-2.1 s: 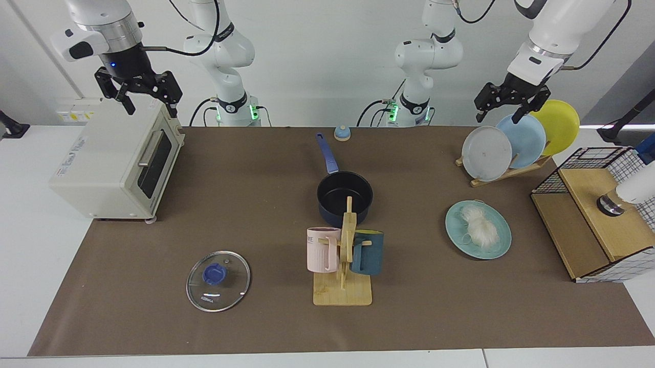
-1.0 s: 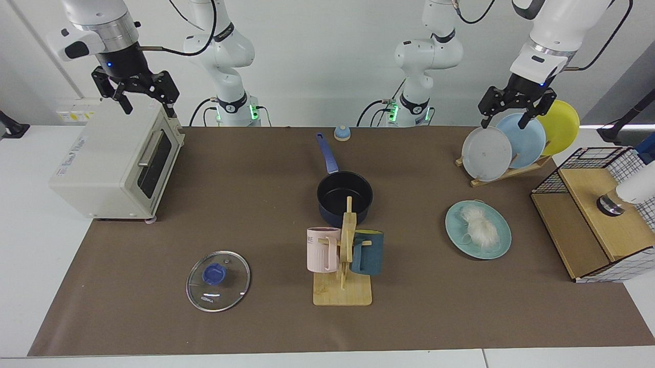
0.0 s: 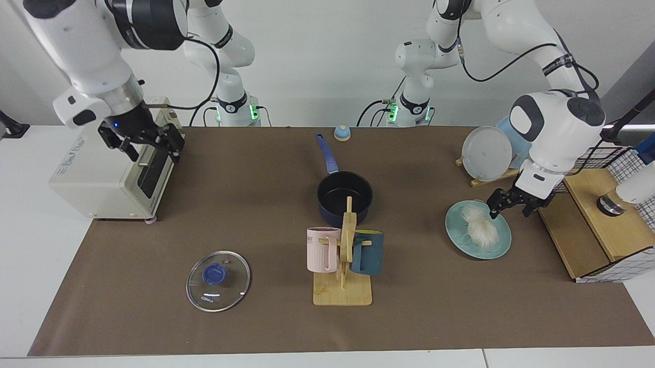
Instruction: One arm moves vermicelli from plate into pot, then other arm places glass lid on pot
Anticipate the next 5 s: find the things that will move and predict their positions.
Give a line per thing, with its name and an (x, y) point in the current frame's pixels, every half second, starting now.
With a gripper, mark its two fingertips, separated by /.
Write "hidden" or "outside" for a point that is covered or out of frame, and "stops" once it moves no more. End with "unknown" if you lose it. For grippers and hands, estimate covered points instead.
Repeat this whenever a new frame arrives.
white vermicelli bundle: (479, 226) (479, 226) (479, 226) (479, 225) (475, 197) (404, 170) (354, 185) (347, 196) stops
glass lid with blue knob: (218, 281) (218, 281) (218, 281) (218, 281) (218, 281) (217, 281) (215, 280) (206, 251) (210, 229) (228, 213) (271, 192)
robot's left gripper: (494, 215)/(525, 213) (474, 233)/(501, 230) (469, 233)/(496, 230) (474, 231)/(487, 229) (462, 194)/(475, 191) (375, 178)/(387, 175) (348, 185)/(359, 182) (339, 198)/(350, 196) (342, 202)/(368, 198) (395, 185)/(426, 180) (484, 152)/(517, 150)
robot's right gripper: (138, 156)/(176, 158) (165, 226)/(201, 226) (187, 266)/(222, 265) (196, 275)/(229, 274) (199, 278)/(231, 277) (203, 280)/(226, 279) (201, 278)/(225, 277) (189, 241)/(214, 242) (182, 217)/(208, 218) (212, 207)/(237, 209) (266, 179)/(290, 181)

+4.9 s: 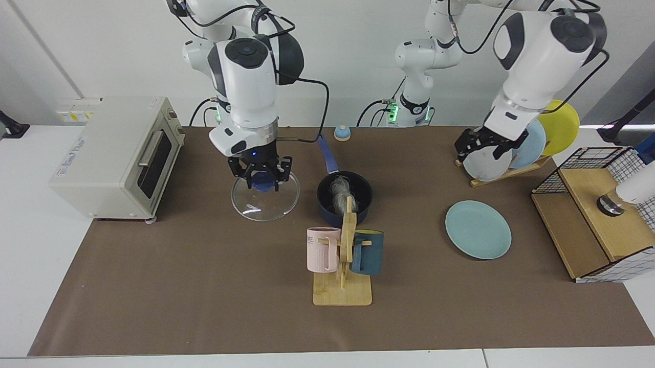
glass lid with blue knob: (265, 194) (307, 178) (335, 186) (346, 191) stops
robot's right gripper: (261, 182)/(284, 184) (300, 171)/(322, 173) (331, 179)/(352, 180) (338, 183)/(359, 184) (336, 188)/(356, 189) (337, 188)/(357, 188) (337, 188)/(357, 189) (334, 188)/(359, 188) (323, 181)/(354, 183) (251, 166)/(287, 170) (170, 175)/(209, 180)

